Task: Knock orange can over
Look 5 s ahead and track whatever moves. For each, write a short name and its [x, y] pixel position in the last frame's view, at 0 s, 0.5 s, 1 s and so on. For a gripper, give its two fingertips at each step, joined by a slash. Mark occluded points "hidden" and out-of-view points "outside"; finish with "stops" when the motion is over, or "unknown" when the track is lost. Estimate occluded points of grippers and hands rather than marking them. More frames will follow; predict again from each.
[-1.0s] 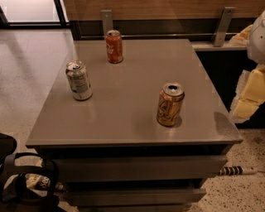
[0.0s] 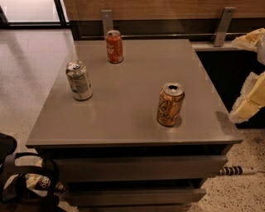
robot gripper: [232, 43]/[231, 119] [217, 50]/[216, 119] [203, 61]/[201, 123] [195, 69]/[192, 126] [193, 71]/[189, 127] [191, 74]/[186, 129] [188, 77]/[182, 130] [183, 84]/[177, 127] [173, 95]/[169, 114] [172, 95]/[167, 114] [171, 96]/[167, 115]

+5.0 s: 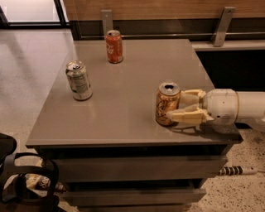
orange can: [168, 104] [170, 98] [174, 91] [176, 95] [179, 101] [178, 105] [175, 108] [173, 108] [173, 107] [171, 109] [170, 120]
robot gripper: [171, 96]/[167, 115] [174, 91]/[170, 110] [176, 84]/[175, 101] [176, 88]/[175, 106] [178, 94]/[177, 111] [176, 97]/[175, 115] [174, 98]/[173, 116] [172, 98]/[171, 115] [171, 97]/[170, 115] [173, 90]/[170, 117] [178, 75]/[173, 132]

